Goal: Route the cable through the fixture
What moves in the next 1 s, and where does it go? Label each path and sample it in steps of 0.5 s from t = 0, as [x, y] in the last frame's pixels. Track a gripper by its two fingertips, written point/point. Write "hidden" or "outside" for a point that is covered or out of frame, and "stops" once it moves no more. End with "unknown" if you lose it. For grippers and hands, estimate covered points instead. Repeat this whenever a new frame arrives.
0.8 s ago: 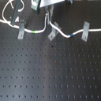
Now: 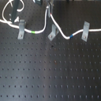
white cable: [46, 24] [47, 25] [47, 26]
robot gripper: [49, 17]/[51, 15] [52, 19]/[54, 17] [52, 22]/[54, 20]

